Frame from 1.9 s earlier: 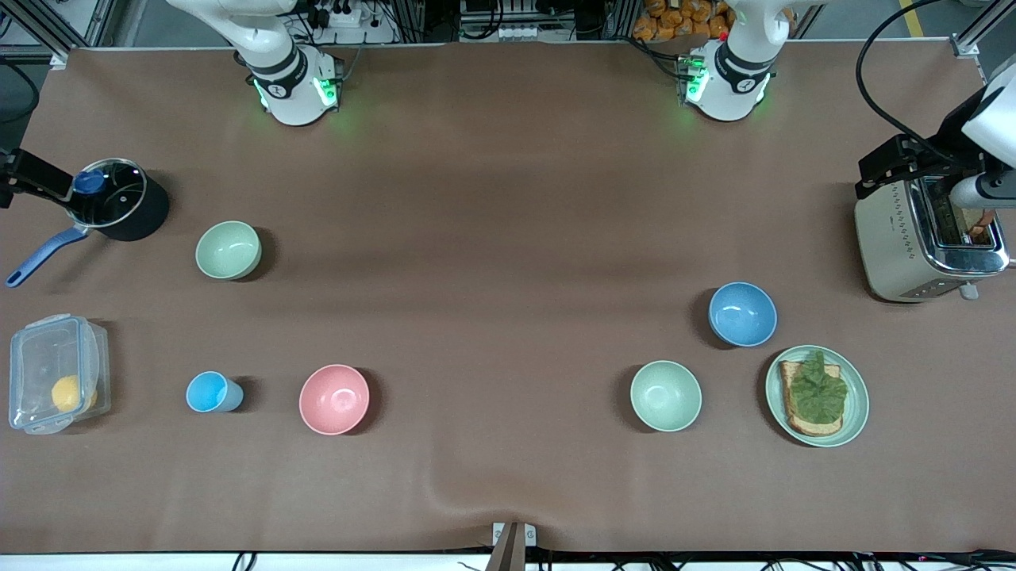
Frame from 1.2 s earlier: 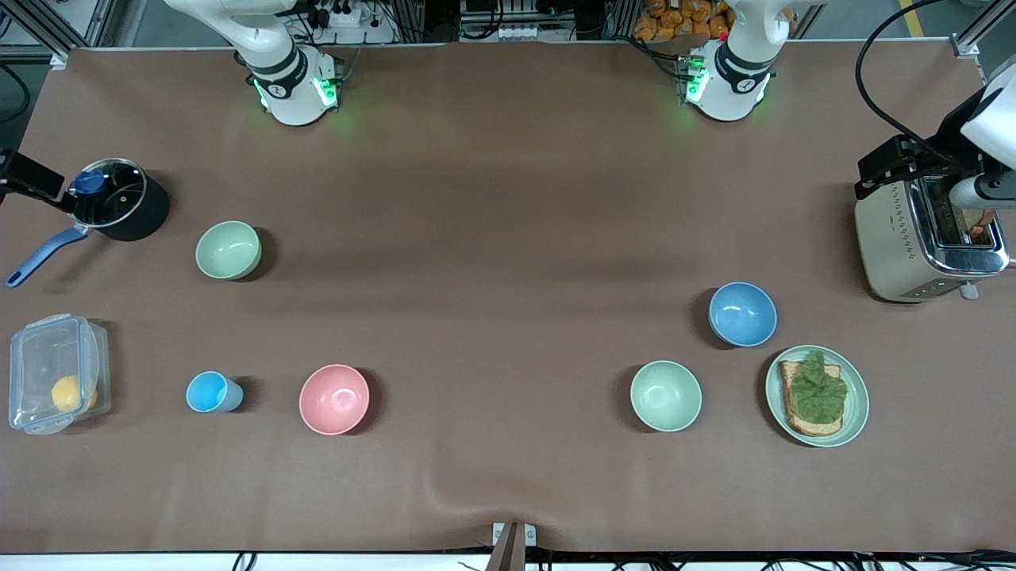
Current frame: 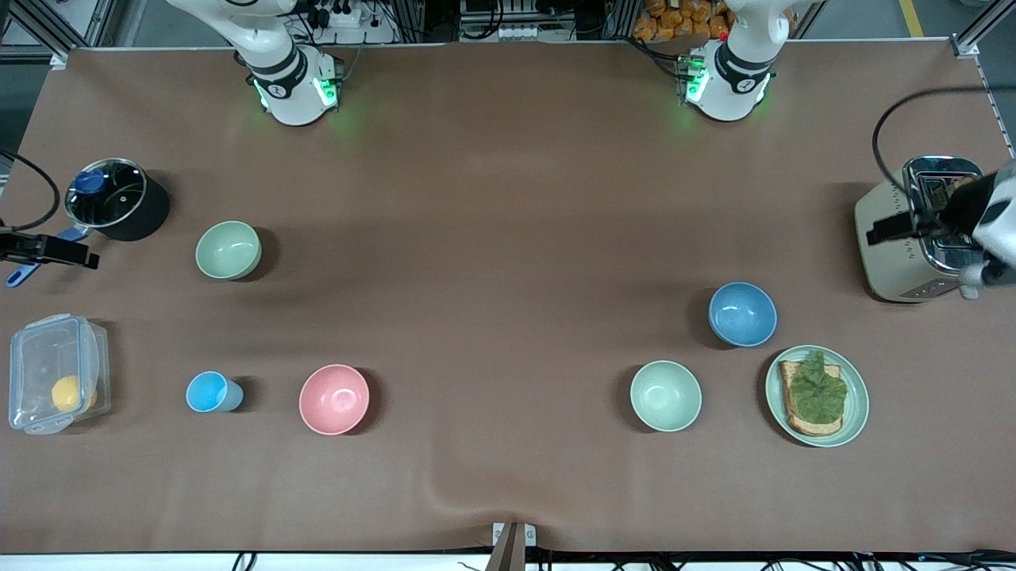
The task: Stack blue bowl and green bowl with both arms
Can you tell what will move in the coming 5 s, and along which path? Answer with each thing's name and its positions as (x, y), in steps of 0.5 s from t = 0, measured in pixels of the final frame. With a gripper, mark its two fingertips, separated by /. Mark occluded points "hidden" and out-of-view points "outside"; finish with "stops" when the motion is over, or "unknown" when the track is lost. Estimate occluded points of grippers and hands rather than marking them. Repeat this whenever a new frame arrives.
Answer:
green bowl: (229, 251) (229, 251) (229, 251) (229, 251) (229, 251) (229, 251) (229, 251) (231, 253) (227, 254) (288, 252) (380, 248)
blue bowl: (743, 314) (743, 314) (743, 314) (743, 314) (743, 314) (743, 314) (743, 314) (745, 315) (748, 318) (738, 313) (722, 306)
robot's left gripper: (869, 242)/(925, 236) (830, 296)/(879, 291) (786, 314)/(831, 311) (765, 323)/(808, 322) (751, 320)/(792, 319) (748, 320)/(789, 319) (753, 319)/(787, 319) (763, 319)/(772, 319) (772, 320)/(775, 320) (772, 312)/(775, 312) (762, 303)/(765, 303)
robot's right gripper: (38, 259)/(95, 262) (45, 266)/(97, 264) (69, 272)/(112, 270) (112, 268)/(146, 264) (148, 265)/(179, 262) (173, 261)/(200, 259) (188, 260)/(210, 258) (211, 260)/(215, 260) (197, 255)/(198, 255) (248, 250)/(250, 251) (352, 242)/(354, 243)

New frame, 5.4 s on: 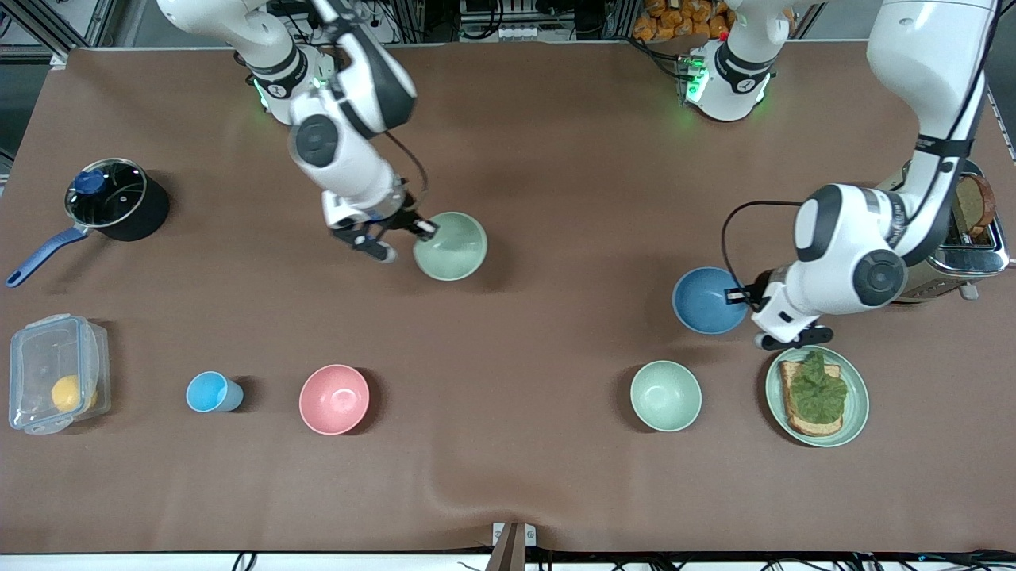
green bowl: (449, 246) (466, 246) (482, 246) (498, 246) stops
blue bowl: (710, 300) (683, 297) (657, 295) (631, 292) (614, 284) (566, 260) (530, 246) (498, 235) stops
robot's left gripper: (732, 297)/(735, 297) (690, 291)/(693, 290) (663, 284)/(666, 283) (653, 287)/(656, 286) (639, 281)/(642, 281) (594, 260)/(597, 259) (539, 231)/(542, 231) (521, 232)/(523, 232) (521, 235)/(523, 235) stops
robot's right gripper: (426, 236)/(427, 237) (467, 236)/(469, 236) (477, 233)/(479, 234) (472, 232)/(484, 239) (464, 224)/(493, 243) (431, 237)/(451, 269) (443, 243)/(454, 278) (455, 248)/(463, 284) stops

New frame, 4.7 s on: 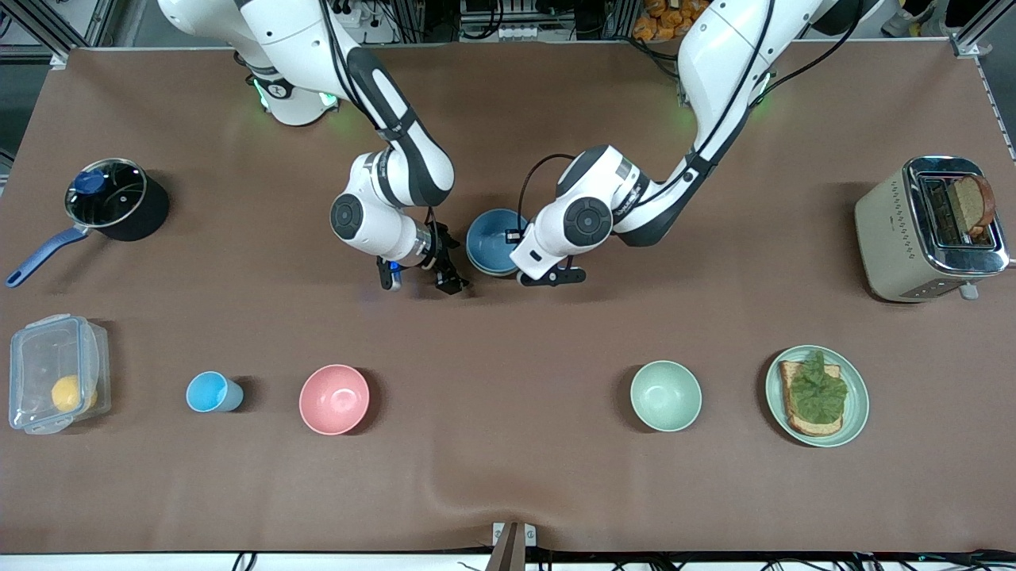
robot's left gripper: (523, 239)/(526, 238) (523, 240)/(526, 240) (515, 244)/(535, 244) (509, 248)/(552, 247) (599, 305)/(646, 295) (687, 324)/(738, 312) (734, 322)/(785, 310) (742, 301)/(795, 292) (771, 262)/(827, 254) (786, 236)/(845, 228) (812, 200)/(879, 198)
robot's right gripper: (456, 247)/(465, 283) (457, 247)/(466, 282) (457, 246)/(466, 282) (456, 247)/(465, 283) (404, 241)/(420, 278) (336, 232)/(360, 269) (268, 229)/(303, 263) (166, 243)/(209, 266) (80, 262)/(130, 277) (59, 238)/(116, 249) (59, 229)/(118, 238)

